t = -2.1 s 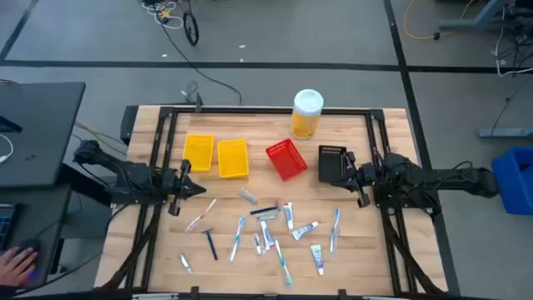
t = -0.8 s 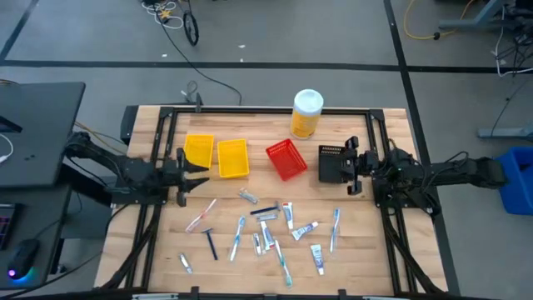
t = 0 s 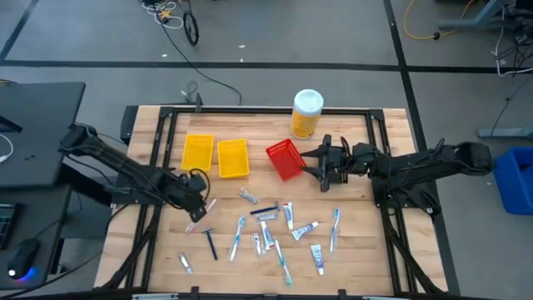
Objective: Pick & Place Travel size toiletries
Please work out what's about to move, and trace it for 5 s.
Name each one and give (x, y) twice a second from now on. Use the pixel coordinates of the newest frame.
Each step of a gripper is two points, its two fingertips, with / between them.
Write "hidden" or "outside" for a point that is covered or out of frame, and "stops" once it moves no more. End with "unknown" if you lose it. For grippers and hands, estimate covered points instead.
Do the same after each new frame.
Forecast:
pink wrapped toothbrush: (201, 216) (201, 216) (201, 216) (198, 213) hidden hidden hidden hidden (198, 152) stops
robot's left gripper: (203, 198)/(206, 204) (206, 205)/(210, 211) (206, 206)/(209, 210) (207, 204)/(207, 205) (207, 175)/(208, 176) (201, 145)/(202, 146) (208, 139)/(209, 140) (203, 141)/(204, 142) (202, 144)/(203, 145) (201, 142)/(206, 145) (211, 141)/(216, 146)

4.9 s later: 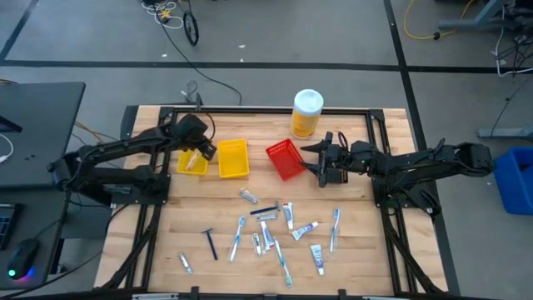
robot's left gripper: (207, 138)/(212, 143) (221, 158)/(224, 162) (224, 178)/(226, 184) (227, 190)/(228, 197) (246, 197)/(246, 204) (253, 195)/(252, 205) (251, 199)/(251, 202) (244, 185)/(244, 188) (233, 154)/(233, 157) stops
robot's right gripper: (298, 162)/(300, 149) (296, 167)/(297, 155) (276, 186)/(276, 174) (261, 203)/(262, 192) (272, 207)/(273, 198) (278, 211)/(279, 201) stops

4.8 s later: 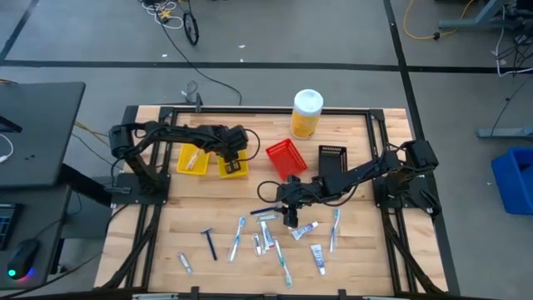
robot's left gripper: (234, 152)/(235, 156) (232, 149)/(234, 156) (228, 147)/(231, 154) (222, 160)/(224, 168) (225, 182)/(225, 191) (230, 195)/(231, 203) stops
robot's right gripper: (276, 211)/(277, 201) (276, 211)/(277, 201) (275, 211)/(276, 201) (275, 211)/(276, 201) (270, 211)/(270, 200) (266, 214)/(266, 203) (265, 214)/(265, 204) (267, 211)/(267, 204) (268, 209)/(268, 207) (268, 199)/(268, 197) (289, 154)/(290, 152)

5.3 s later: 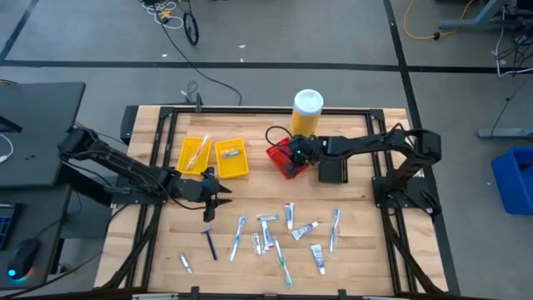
small toothpaste tube: (288, 215) (288, 215) (288, 215) (288, 215) (288, 215) (288, 215) (288, 215) (289, 212) (291, 206) (303, 182) hidden
robot's left gripper: (232, 192)/(232, 201) (232, 191)/(232, 199) (232, 191)/(232, 199) (232, 191)/(232, 199) (232, 188)/(233, 196) (232, 188)/(233, 196) (232, 187)/(233, 195) (232, 187)/(233, 195) (232, 187)/(233, 195) (232, 187)/(233, 195) (226, 169)/(228, 177)
robot's right gripper: (291, 159)/(292, 158) (288, 163)/(289, 161) (284, 165)/(288, 158) (277, 179)/(280, 170) (286, 218)/(290, 208) (287, 221)/(296, 213) (287, 220)/(295, 214) (292, 216)/(295, 214) (293, 212)/(296, 209) (315, 177)/(319, 173) (334, 164)/(338, 161)

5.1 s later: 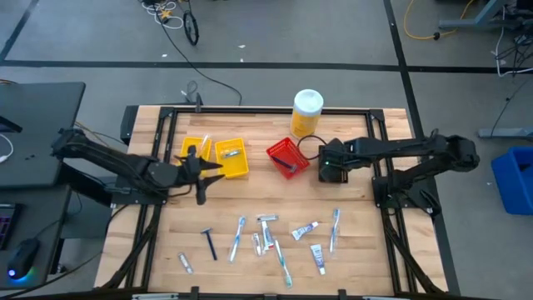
blue wrapped toothbrush: (335, 230) (335, 230) (335, 230) (335, 230) (335, 230) (335, 230) (335, 230) (337, 230) (336, 225) (309, 199) (287, 180)
robot's left gripper: (223, 166)/(225, 175) (221, 166)/(222, 175) (221, 166)/(222, 175) (221, 173)/(222, 181) (221, 175)/(222, 183) (221, 175)/(222, 183) (221, 175)/(222, 183) (221, 175)/(222, 183) (221, 174)/(222, 183) (230, 179)/(231, 187) (246, 175)/(248, 183)
robot's right gripper: (336, 164)/(340, 161) (332, 165)/(337, 162) (323, 164)/(332, 158) (316, 188)/(322, 183) (322, 213)/(328, 208) (333, 223)/(342, 221) (332, 221)/(340, 220) (334, 221)/(340, 220) (336, 220)/(336, 220) (307, 198)/(307, 197) (286, 174)/(286, 173)

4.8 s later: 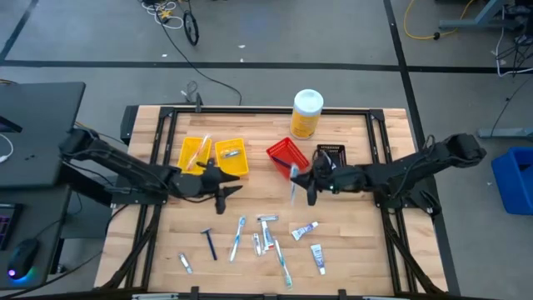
blue wrapped toothbrush: (293, 183) (278, 176) (258, 173) (256, 173) (254, 173) (249, 170) (214, 150) (197, 146) (196, 149) hidden hidden
robot's left gripper: (240, 178)/(242, 186) (253, 177)/(254, 184) (254, 176)/(255, 184) (254, 173)/(255, 181) (254, 176)/(254, 179) (249, 173)/(250, 175) (215, 154)/(217, 155) (195, 149)/(196, 150) (193, 151)/(196, 153) (196, 150)/(202, 153) (220, 157)/(223, 163)
robot's right gripper: (291, 178)/(292, 178) (276, 173)/(276, 172) (256, 170)/(256, 170) (251, 170)/(251, 170) (251, 170)/(251, 168) (255, 174)/(258, 164) (259, 179)/(263, 168) (260, 178)/(263, 169) (260, 179)/(263, 170) (261, 190)/(264, 177) (269, 207)/(270, 195)

